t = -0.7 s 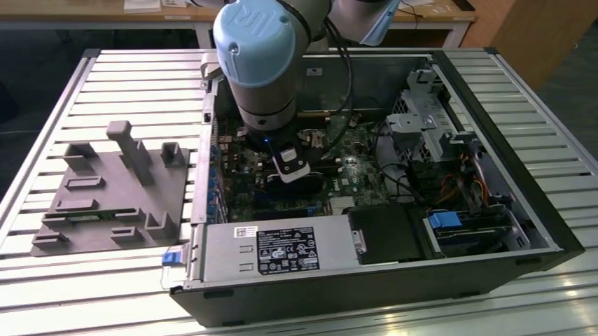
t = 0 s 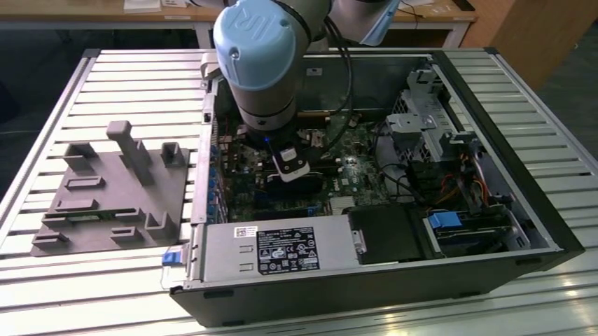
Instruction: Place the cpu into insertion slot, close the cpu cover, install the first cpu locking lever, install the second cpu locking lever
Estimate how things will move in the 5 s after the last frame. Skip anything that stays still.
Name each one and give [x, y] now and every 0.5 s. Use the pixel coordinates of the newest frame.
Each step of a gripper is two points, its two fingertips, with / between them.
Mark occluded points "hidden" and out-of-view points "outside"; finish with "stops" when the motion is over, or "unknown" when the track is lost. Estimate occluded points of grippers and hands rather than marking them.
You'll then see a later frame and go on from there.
gripper: [279, 155]/[279, 155] [280, 154]/[280, 154] [282, 153]/[282, 153] [282, 154]/[282, 154] [282, 155]/[282, 155] [282, 151]/[282, 151] [282, 146]/[282, 146] [283, 147]/[283, 147] [287, 151]/[287, 151] [293, 151]/[293, 151] [299, 150]/[299, 149]

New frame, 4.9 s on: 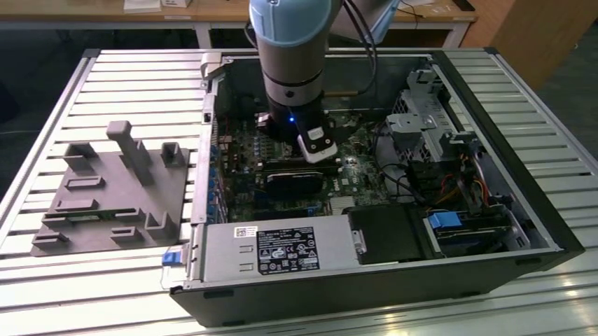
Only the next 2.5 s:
gripper: [299, 150]/[298, 150] [302, 148]/[302, 148] [304, 147]/[304, 147] [305, 144]/[305, 144] [306, 141]/[306, 141] [308, 140]/[308, 140]

